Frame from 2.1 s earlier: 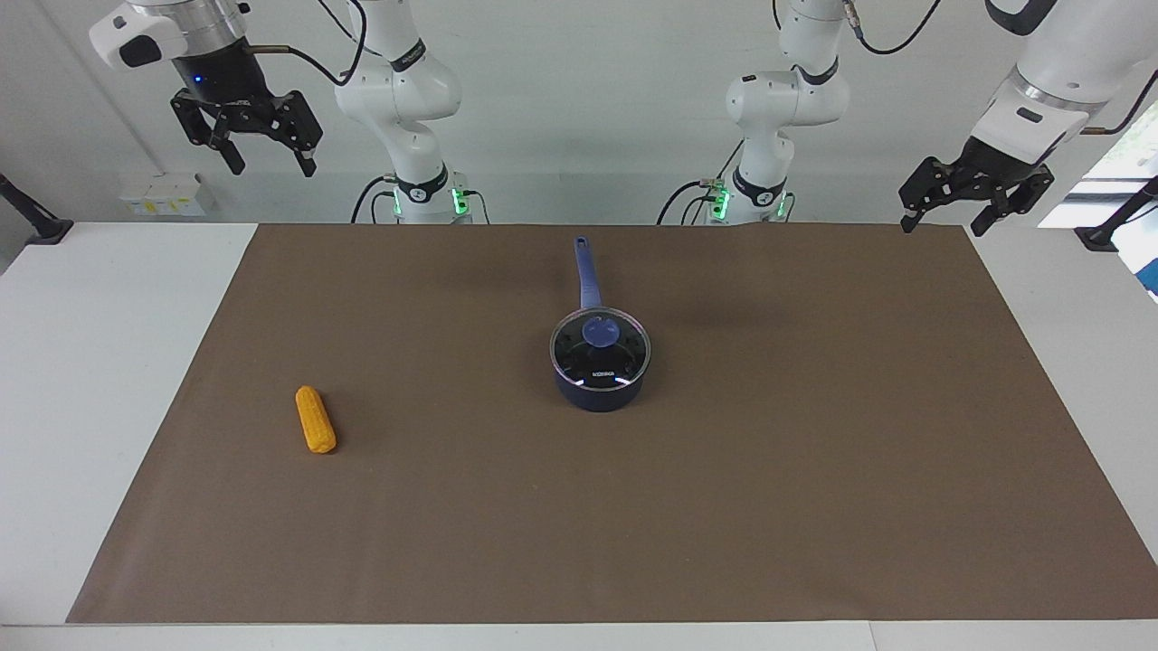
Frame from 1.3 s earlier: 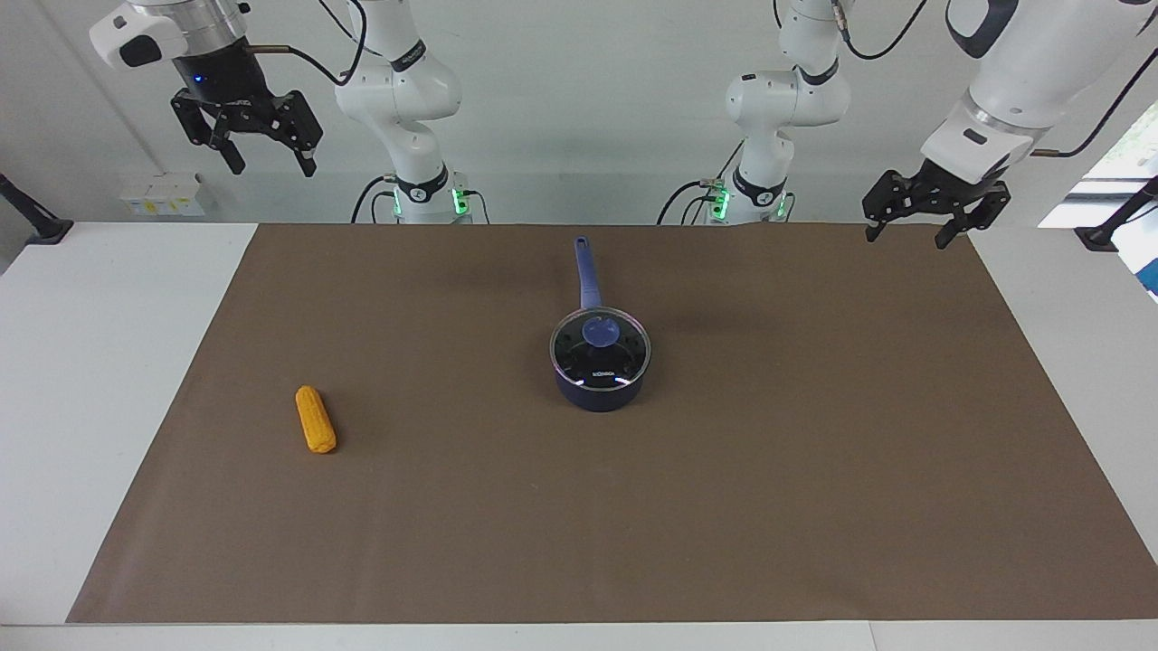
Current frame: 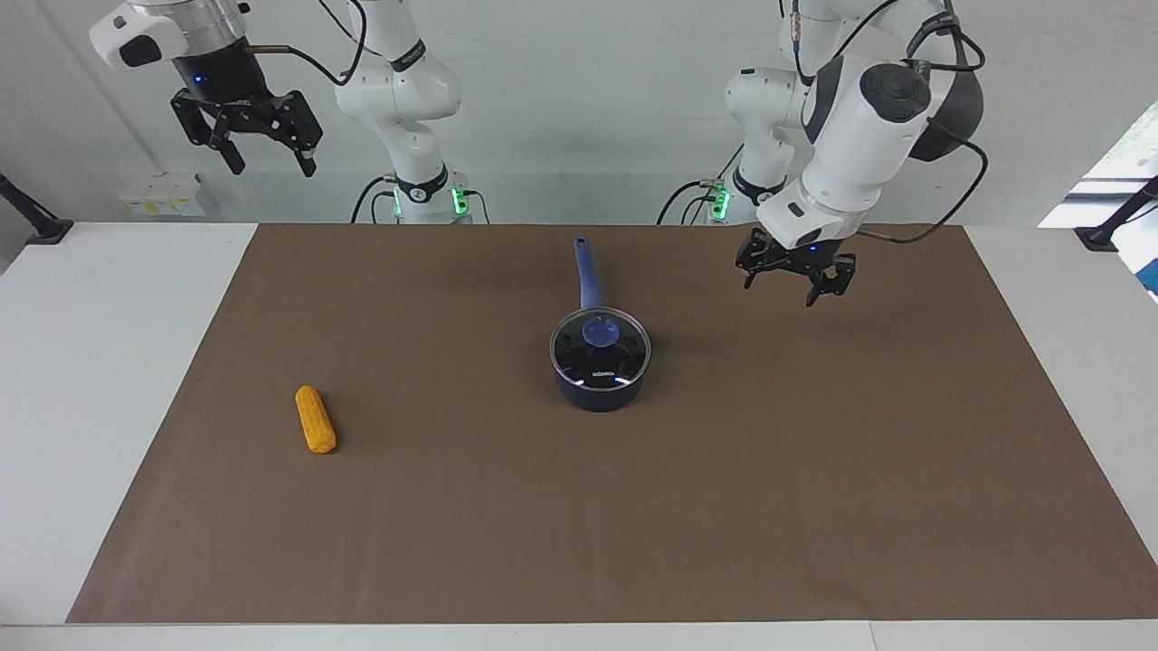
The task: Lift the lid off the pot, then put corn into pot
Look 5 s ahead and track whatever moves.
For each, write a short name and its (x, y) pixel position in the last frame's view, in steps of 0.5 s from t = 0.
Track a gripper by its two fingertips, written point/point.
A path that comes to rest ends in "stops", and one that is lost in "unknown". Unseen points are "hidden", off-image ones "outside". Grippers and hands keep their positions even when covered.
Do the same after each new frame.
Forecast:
glass lid with blue knob: (601, 349) (601, 349) (601, 349) (601, 349) (601, 349) (601, 349) (601, 347) (694, 350) (761, 358) (790, 366) (825, 378)
yellow corn cob: (315, 418) (315, 418) (315, 418) (315, 418) (315, 418) (315, 418) (315, 418) (314, 419) (314, 422) (360, 397) (451, 343)
robot's left gripper: (685, 300)/(738, 317) (605, 306)/(655, 319) (574, 317)/(625, 325) (579, 330)/(630, 334) (585, 334)/(619, 336) (584, 334)/(619, 336) (597, 325)/(634, 327) (695, 334)/(733, 337) (783, 345)/(821, 351) (823, 357)/(859, 365) (810, 362)/(857, 371)
robot's right gripper: (241, 169)/(308, 172) (241, 169)/(308, 172) (243, 170)/(309, 172) (272, 303)/(336, 294) (281, 400)/(338, 377) (293, 434)/(344, 410) (291, 432)/(341, 409) (296, 434)/(337, 413) (308, 434)/(327, 424) (339, 394)/(361, 384) (446, 345)/(468, 339)

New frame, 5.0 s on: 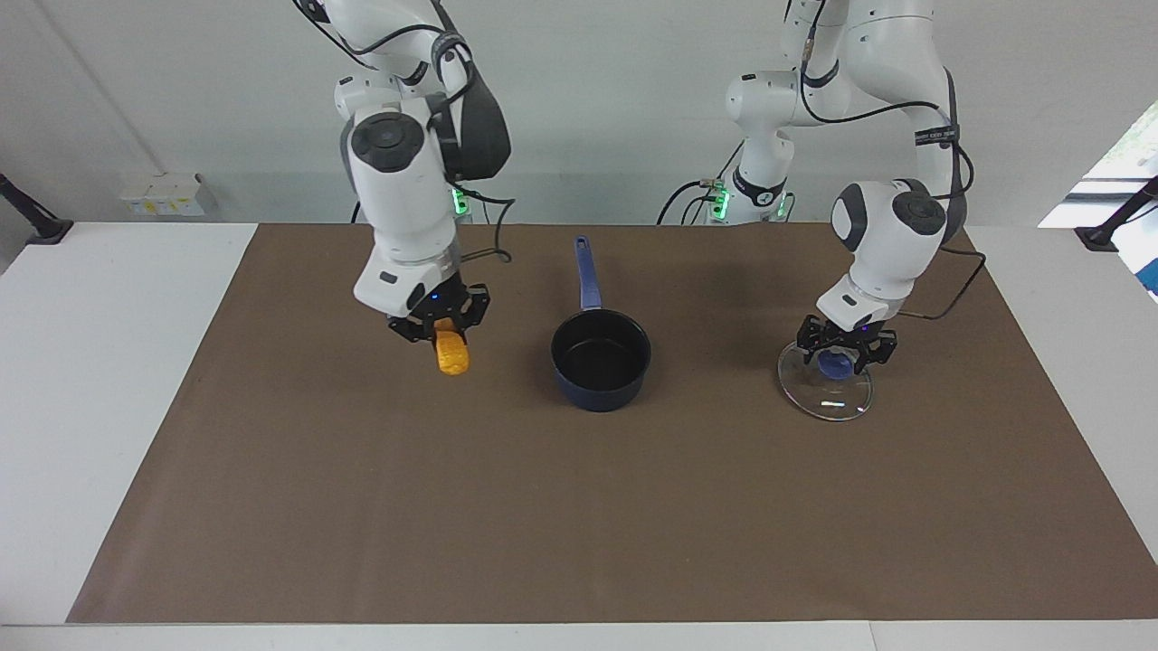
yellow corn cob: (449, 344) (500, 333) (606, 343) (604, 349) (604, 357) (604, 359) (602, 363) stops
robot's left gripper: (811, 362)/(855, 371) (818, 365)/(870, 374) (838, 330)/(896, 341) (871, 287)/(934, 293) (882, 251)/(944, 251) stops
robot's right gripper: (438, 347)/(460, 341) (539, 339)/(560, 336) (595, 345)/(615, 342) (591, 356)/(610, 353) (589, 362)/(608, 360) (594, 362)/(613, 360) (584, 363)/(620, 358) (563, 359)/(615, 353) (462, 325)/(522, 321) (363, 261)/(426, 259) (285, 216)/(349, 216)

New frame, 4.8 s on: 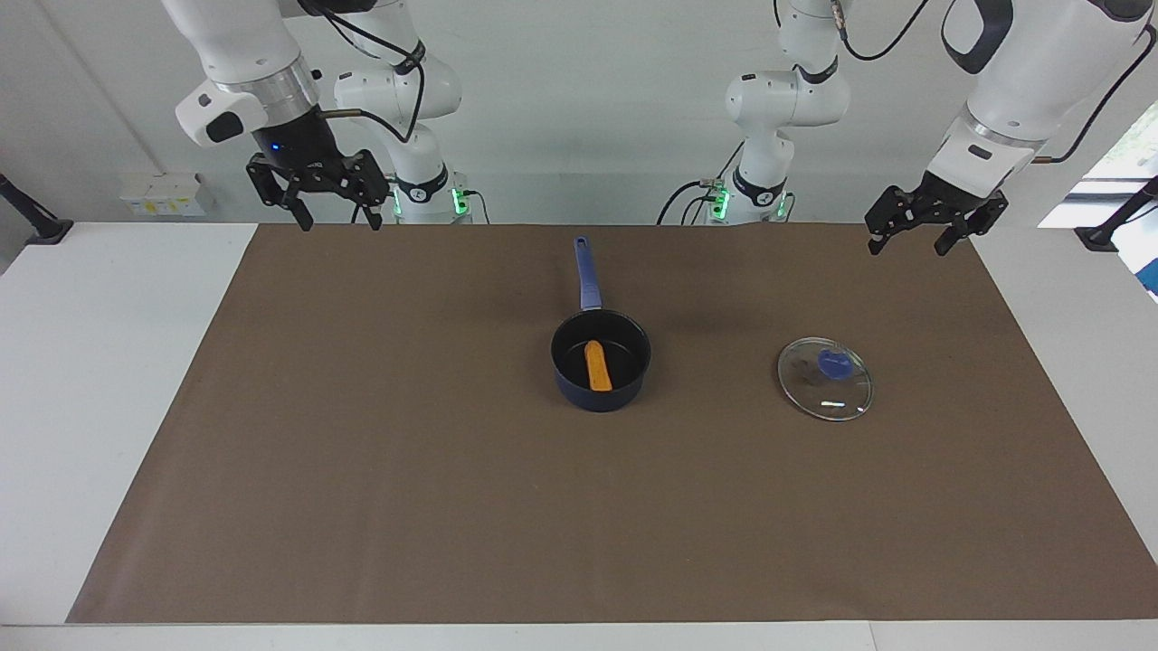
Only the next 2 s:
robot's right gripper: (312, 226)/(375, 226) (246, 197)/(309, 198) (242, 194)/(306, 194) (242, 197)/(307, 195) (233, 199)/(303, 196)

